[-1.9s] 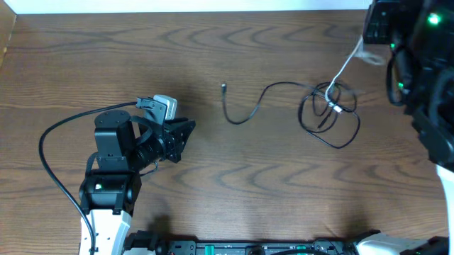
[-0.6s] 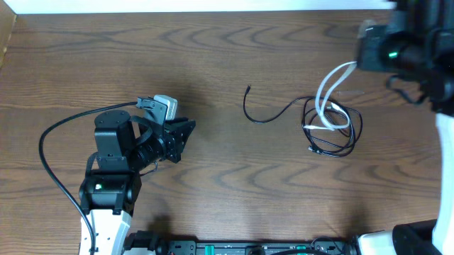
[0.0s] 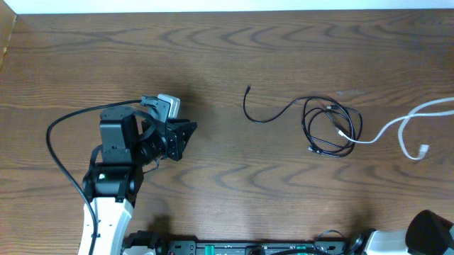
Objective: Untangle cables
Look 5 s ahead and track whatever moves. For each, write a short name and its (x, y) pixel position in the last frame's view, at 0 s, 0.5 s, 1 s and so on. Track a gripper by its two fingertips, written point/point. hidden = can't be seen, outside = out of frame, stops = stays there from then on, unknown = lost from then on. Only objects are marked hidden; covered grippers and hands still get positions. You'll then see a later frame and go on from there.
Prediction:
white cable: (408, 126) (420, 137) (421, 123) (400, 109) (317, 99) (351, 108) (400, 127) (420, 141) (423, 149) (433, 175) (436, 184)
black USB cable: (312, 122) (323, 125) (323, 125) (323, 125) (323, 125) (323, 125) (323, 125) (324, 125) (326, 126) (355, 142) (369, 149)
black USB cable: (331, 130) (345, 135) (346, 135) (346, 136) (346, 136) (346, 136) (346, 136) (347, 137) (350, 137) (378, 156) (392, 166)
robot's right gripper: outside outside outside outside (348, 68)/(348, 68) (391, 53)/(391, 53) outside outside outside outside outside

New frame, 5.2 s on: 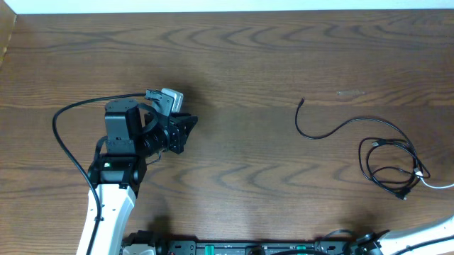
black USB cable: (369, 149) (369, 149) (369, 149) (369, 149) (369, 149) (369, 149) (369, 149) (369, 149) (369, 149) (367, 149) (353, 142)
black USB cable: (392, 166) (392, 166) (392, 166) (392, 166) (392, 166) (392, 166) (392, 166) (392, 166) (392, 166) (382, 161) (348, 151)
robot's left gripper: (191, 116)/(196, 118) (191, 116)/(196, 119) (188, 117)/(193, 120) (188, 117)/(193, 120) (188, 117)/(193, 119) (188, 117)/(193, 119) (187, 117)/(194, 120) (183, 115)/(198, 121) (186, 116)/(200, 122) (189, 116)/(203, 123) (190, 117)/(204, 124)
robot's right gripper: outside outside outside outside outside outside outside (446, 116)/outside (414, 140)/(438, 172) (383, 168)/(394, 185) (317, 134)/(317, 134)

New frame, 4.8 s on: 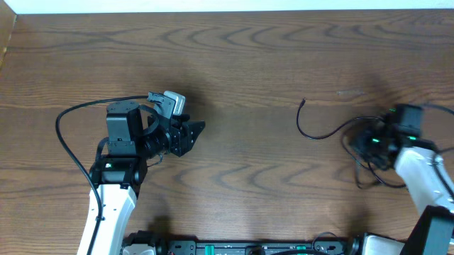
black USB cable: (365, 147) (336, 134) (321, 128) stops
black USB cable: (369, 154) (316, 145) (286, 138) (273, 134) (268, 132) stops
robot's left gripper: (190, 117)/(203, 124) (190, 119)/(204, 126) (190, 119)/(204, 126) (191, 122)/(204, 129) (191, 125)/(204, 131) (191, 126)/(204, 132) stops
robot's right gripper: (357, 146)/(357, 146) (275, 129)/(275, 129) (263, 132)/(263, 132) (279, 127)/(295, 126) (280, 122)/(310, 116) (263, 134)/(288, 126) (247, 144)/(270, 135) (241, 152)/(263, 141) (239, 154)/(262, 143) (240, 158)/(261, 145) (242, 160)/(263, 145)

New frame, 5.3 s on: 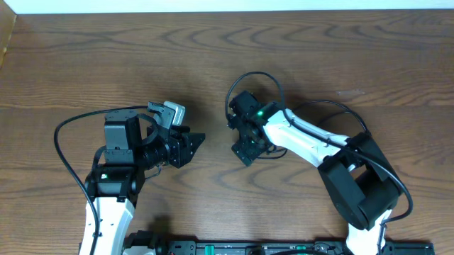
black USB cable: (268, 132) (268, 132) (269, 132) (273, 133) (279, 131) (279, 131) (279, 131) (277, 131) (274, 131) (276, 126) (283, 114)
robot's right gripper: (241, 159)/(261, 143) (241, 157)/(258, 142) (249, 152)/(249, 152) (259, 151)/(259, 151) (286, 118)/(286, 118) (283, 123)/(306, 115) (289, 123)/(312, 117) (290, 121)/(313, 115) (295, 120)/(296, 120) (285, 123)/(285, 123) (281, 90)/(281, 90)

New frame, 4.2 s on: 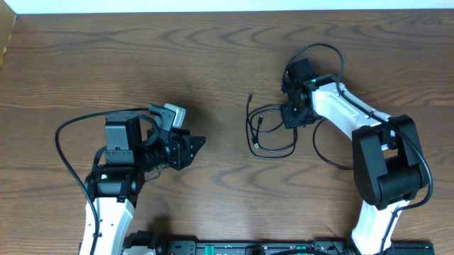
black USB cable: (272, 132) (279, 120) (286, 109) (329, 103) (413, 104) hidden (434, 125) (442, 134) (445, 137) stops
robot's right gripper: (292, 121)/(292, 121) (279, 110)/(279, 110) (288, 86)/(288, 86) (360, 62)/(360, 62) outside outside outside outside outside outside outside

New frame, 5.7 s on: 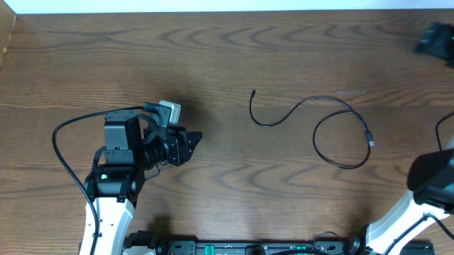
black USB cable: (319, 128) (319, 128) (319, 128) (319, 128) (318, 128) (315, 127) (310, 122) (303, 113) (307, 113) (312, 108) (332, 85)
robot's left gripper: (186, 129)/(200, 134) (177, 131)/(197, 138) (175, 135)/(196, 142) (175, 138)/(196, 144) stops
robot's right gripper: (418, 49)/outside (353, 64)/(390, 69) (338, 91)/(370, 98) (333, 94)/(364, 95) (327, 104)/(357, 103) (331, 107)/(353, 107) (338, 113)/(338, 113) (331, 104)/(331, 104) (321, 99)/(321, 99) (326, 85)/(326, 85) (356, 40)/(356, 40)

